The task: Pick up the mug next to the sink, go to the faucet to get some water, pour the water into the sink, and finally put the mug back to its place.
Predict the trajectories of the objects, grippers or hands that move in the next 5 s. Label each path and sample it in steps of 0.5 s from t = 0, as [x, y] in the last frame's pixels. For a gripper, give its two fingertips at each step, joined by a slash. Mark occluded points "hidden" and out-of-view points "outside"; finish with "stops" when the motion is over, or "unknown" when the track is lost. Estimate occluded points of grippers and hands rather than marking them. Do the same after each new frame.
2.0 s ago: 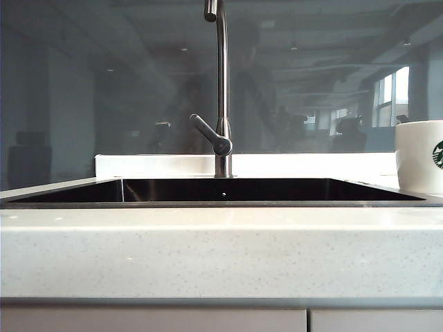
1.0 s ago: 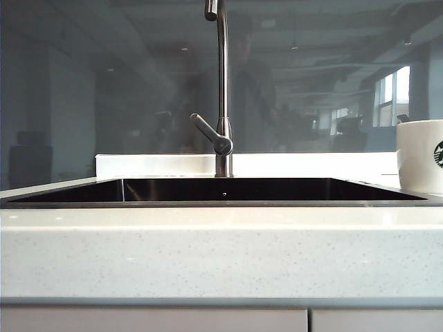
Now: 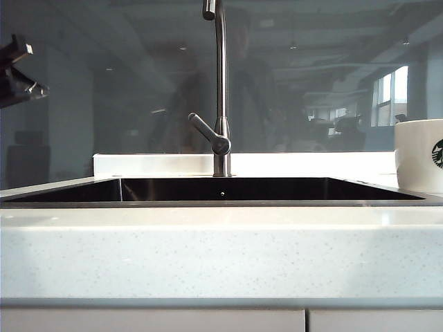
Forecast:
white mug with green logo: [428, 157] [428, 157] [431, 155] [382, 117] [299, 67] [245, 58] [217, 58] [215, 41] stops
robot's left gripper: [45, 91]/[47, 90] [65, 94]/[67, 93] [67, 94]/[69, 94] [83, 109]/[84, 108] [155, 126]/[165, 116] [191, 117]/[200, 107] [204, 116]/[213, 107] [212, 119]/[217, 108] [212, 117]/[216, 106] [208, 118]/[214, 111] [195, 124]/[203, 118]
robot's right gripper: outside outside outside outside [320, 72]/[323, 73] [268, 75]/[271, 75] [241, 64]/[243, 64] [244, 49]/[246, 49] stops

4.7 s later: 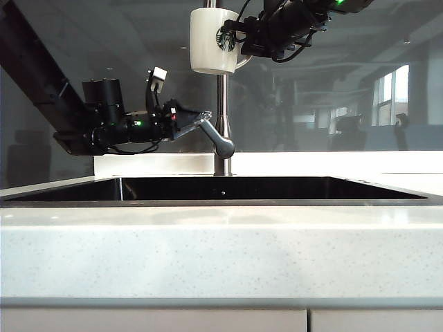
white mug with green logo: [215, 41] [215, 42] [215, 45] [223, 51] [248, 70] [281, 96] [290, 90] [292, 84] [285, 79] [315, 73] [397, 101]
robot's left gripper: [203, 121]/[209, 115] [195, 126]/[204, 121] [192, 125]/[203, 121] [182, 118]/[195, 116] [159, 102]/[160, 101] [161, 86]/[161, 86] [162, 82]/[162, 82] stops
robot's right gripper: [244, 50]/[246, 51] [244, 50]/[246, 50] [244, 53]/[246, 53] [243, 55]/[246, 55] [267, 56]/[270, 55] [279, 69]/[280, 66] [277, 61]/[276, 58] [272, 53]/[271, 50] [273, 51]/[272, 48] [336, 62]/[338, 61] [442, 114]/outside

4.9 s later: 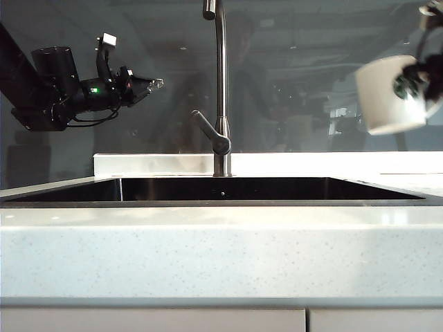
white mug with green logo: [393, 95] [408, 122] [409, 136] [407, 144] [411, 149] [417, 153] [417, 155] [417, 156] [414, 156] stops
robot's right gripper: [426, 98]/[430, 98] outside [442, 135]/outside [441, 145]/outside outside outside outside outside [442, 152]/outside [442, 141]/outside outside

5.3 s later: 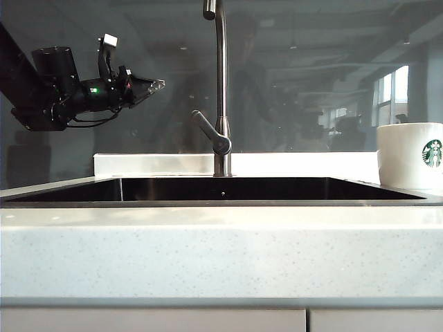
robot's left gripper: [164, 84]/[164, 83] [165, 90]/[165, 89] [166, 95]/[166, 94] [166, 98]/[166, 97] [166, 101]/[166, 100] [166, 102]/[166, 101] [166, 102]/[166, 101] [166, 102]/[166, 101] [166, 102]/[166, 101] [166, 105]/[166, 104] outside

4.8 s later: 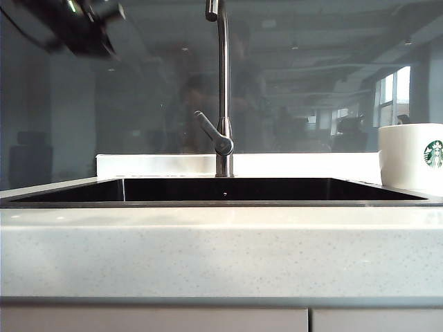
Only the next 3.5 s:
robot's left gripper: [116, 55]/[118, 55] outside outside outside outside outside stops

